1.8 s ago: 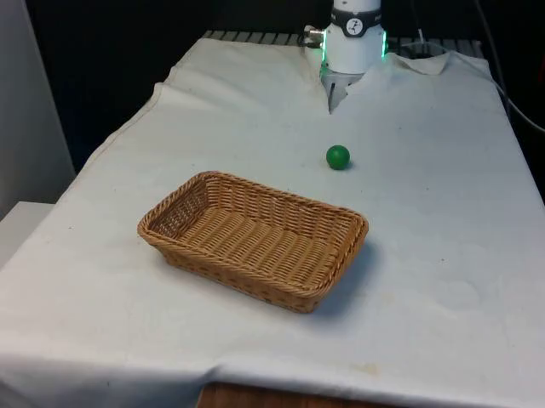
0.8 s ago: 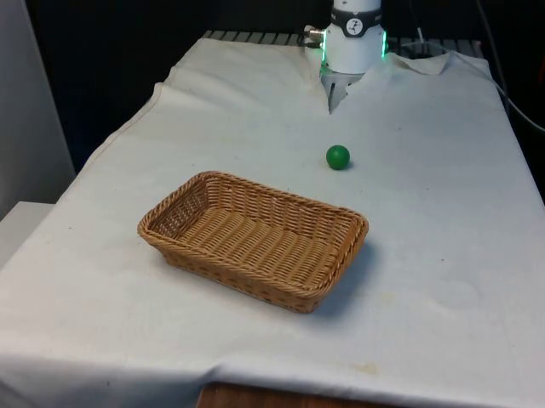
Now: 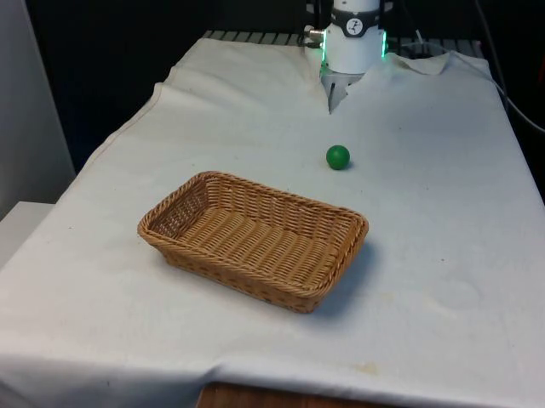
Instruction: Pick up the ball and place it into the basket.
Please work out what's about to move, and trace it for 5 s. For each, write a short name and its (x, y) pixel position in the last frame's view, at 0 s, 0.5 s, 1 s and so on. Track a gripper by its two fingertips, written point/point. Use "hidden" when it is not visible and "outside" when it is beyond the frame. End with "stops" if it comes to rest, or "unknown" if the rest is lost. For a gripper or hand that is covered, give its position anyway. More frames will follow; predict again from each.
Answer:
black two-finger gripper: (317, 27)/(381, 27) (312, 46)/(374, 46) (307, 65)/(366, 65) (301, 84)/(358, 84) (301, 104)/(356, 104) (302, 121)/(355, 122) (306, 135)/(358, 138) (311, 147)/(362, 151) (314, 156)/(364, 161) stops

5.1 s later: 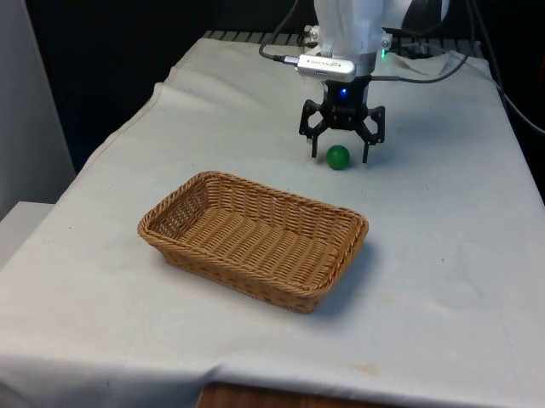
green ball: (338, 157) (338, 157) (339, 157) (351, 141) (362, 124) (373, 107) (380, 99) (376, 110) (363, 132) (334, 159) (303, 184)
black two-finger gripper: (314, 156)/(364, 161) (315, 156)/(364, 162) (325, 163)/(352, 167) (337, 148)/(365, 149) (348, 132)/(378, 132) (358, 117)/(390, 115) (363, 110)/(398, 107) (358, 121)/(394, 119) (344, 142)/(381, 143) (315, 168)/(352, 170) (284, 192)/(320, 197)

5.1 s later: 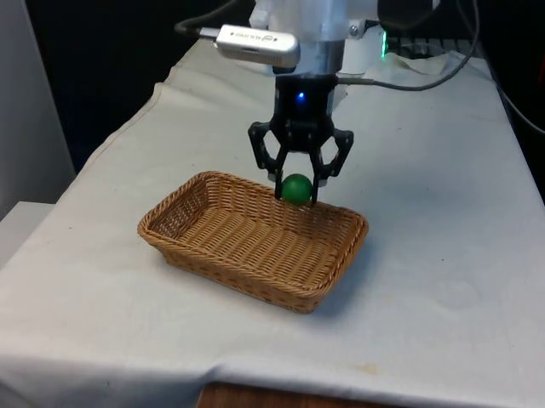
green ball: (296, 190) (284, 223) (288, 239) stops
black two-finger gripper: (278, 197)/(313, 202) (265, 229)/(300, 235) (258, 233)/(305, 241) (253, 213)/(312, 221) (250, 187)/(317, 194) (254, 147)/(322, 152) (258, 101)/(327, 104) (262, 65)/(330, 66) (278, 50)/(345, 51) (300, 46)/(365, 48) (312, 48)/(377, 49)

